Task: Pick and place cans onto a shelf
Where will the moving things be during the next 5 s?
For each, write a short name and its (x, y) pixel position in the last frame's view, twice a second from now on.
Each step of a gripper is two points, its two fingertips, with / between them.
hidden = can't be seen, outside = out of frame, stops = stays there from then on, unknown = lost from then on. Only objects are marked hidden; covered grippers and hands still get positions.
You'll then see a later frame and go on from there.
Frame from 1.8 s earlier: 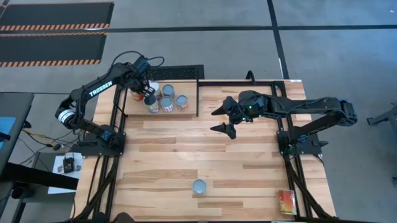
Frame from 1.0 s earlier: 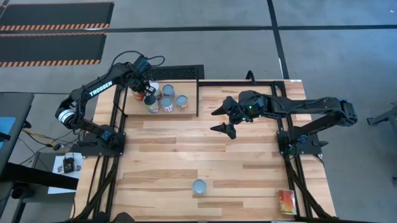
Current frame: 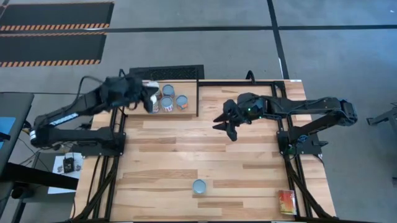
tall red and yellow can: (287, 202) (287, 202) (287, 202) (287, 202) hidden hidden hidden hidden hidden (266, 193) (264, 192)
robot's left gripper: (158, 87)/(158, 87) (165, 106)/(165, 106) (168, 112)/(168, 112) stops
robot's right gripper: (212, 128)/(213, 121) (229, 154)/(230, 154) (258, 187)/(259, 186) (286, 191)/(292, 189) (295, 208)/(296, 207) (287, 209)/(287, 208) (297, 208)/(297, 207) (293, 215)/(293, 214) (268, 208)/(268, 207) (273, 197)/(272, 184) (271, 195)/(264, 177)

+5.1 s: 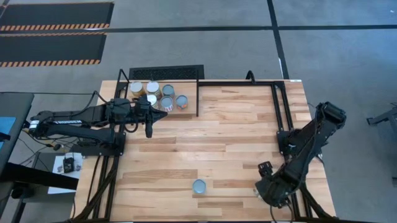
tall red and yellow can: (263, 191) hidden hidden hidden hidden (190, 132) (189, 132) (189, 132) (189, 133) (190, 135) (192, 137)
robot's left gripper: (167, 113)/(167, 113) (167, 113)/(167, 113) (167, 113)/(167, 113) (168, 113)/(168, 113) (171, 119)/(171, 119) (177, 125)/(177, 130) (180, 125)/(180, 130) (181, 132)/(181, 132) (180, 131)/(180, 131) (179, 127)/(179, 127) (181, 129)/(180, 134)
robot's right gripper: (272, 197)/(264, 179) (271, 200)/(262, 183) (267, 199)/(261, 186) (241, 176)/(242, 163) (203, 143)/(207, 131) (180, 136)/(182, 124) (180, 132)/(181, 121) (180, 136)/(181, 125) (180, 137)/(181, 125) (184, 136)/(184, 125) (185, 139)/(185, 128)

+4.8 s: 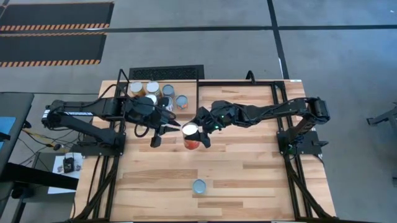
tall red and yellow can: (191, 136) (193, 139) (195, 141) (197, 139) (198, 138) (197, 137) (192, 137) (181, 135) (164, 131) hidden (137, 104)
robot's left gripper: (180, 126)/(180, 129) (185, 133)/(183, 138) (187, 139)/(187, 140) (189, 138)/(189, 138) (188, 137)/(188, 137) (187, 137)/(187, 137) (184, 137)/(184, 137) (178, 136)/(178, 136) (157, 130)/(157, 130) (136, 115)/(136, 115) (138, 104)/(138, 104)
robot's right gripper: (185, 138)/(185, 127) (186, 140)/(185, 129) (187, 143)/(186, 132) (187, 142)/(187, 130) (188, 140)/(188, 128) (189, 139)/(189, 128) (189, 135)/(189, 124) (191, 127)/(191, 118) (201, 115)/(201, 114) (202, 108)/(202, 108) (202, 110)/(202, 109)

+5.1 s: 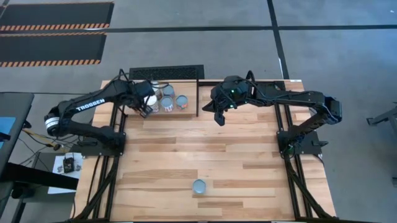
short silver can: (199, 186) (199, 186) (199, 186) (199, 186) (199, 186) (199, 186) (199, 186) (199, 186) (198, 185) (194, 176) (191, 167)
robot's left gripper: (138, 103)/(138, 103) (139, 103)/(139, 103) (140, 102)/(140, 102) (138, 100)/(140, 101) (136, 98)/(138, 98) (141, 95)/(141, 95) (161, 113)/(161, 113) (167, 131)/(167, 131) (167, 131)/(167, 131) (165, 133)/(165, 133) (165, 141)/(165, 141)
robot's right gripper: (202, 110)/(202, 109) (203, 110)/(203, 110) (203, 110)/(203, 110) (203, 110)/(203, 110) (203, 110)/(203, 109) (203, 111)/(203, 111) (212, 140)/(212, 140) (213, 184)/(212, 181) (206, 191)/(203, 185) (201, 185)/(199, 182) (195, 169)/(194, 165)

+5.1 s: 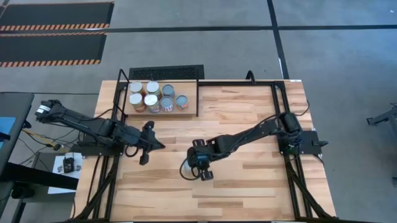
short silver can: (190, 165) (190, 165) (190, 165) (190, 164) (188, 155) (182, 125) hidden hidden hidden hidden hidden
robot's left gripper: (165, 146)/(165, 146) (172, 161)/(172, 161) (183, 168)/(183, 170) (190, 167)/(190, 171) (190, 166)/(190, 166) (184, 114)/(184, 114) (184, 77)/(184, 77) (188, 83)/(188, 83) (186, 87)/(186, 87) stops
robot's right gripper: (194, 167)/(194, 164) (199, 158)/(199, 157) (212, 147)/(212, 147) (224, 140)/(224, 140) (230, 133)/(230, 133) (230, 126)/(230, 125) (230, 111)/(230, 111) (231, 106)/(231, 106) stops

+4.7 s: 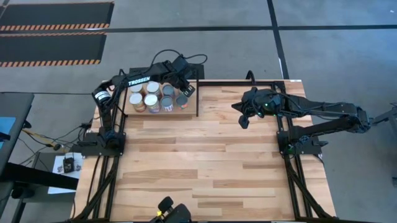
robot's left gripper: (187, 87)/(188, 87) (188, 87)/(188, 87) (191, 81)/(191, 82) (187, 95)/(187, 95) (166, 104)/(166, 104) (153, 107)/(153, 107) (150, 110)/(150, 110) (153, 115)/(153, 115) (154, 120)/(154, 120) stops
robot's right gripper: (231, 106)/(232, 106) (232, 107)/(232, 106) (231, 105)/(231, 105) (234, 107)/(234, 106) (237, 109)/(237, 109) (251, 110)/(251, 110) (259, 108)/(259, 107) (255, 113)/(256, 112) (250, 113)/(250, 111) (248, 117)/(248, 116) (248, 118)/(248, 116)

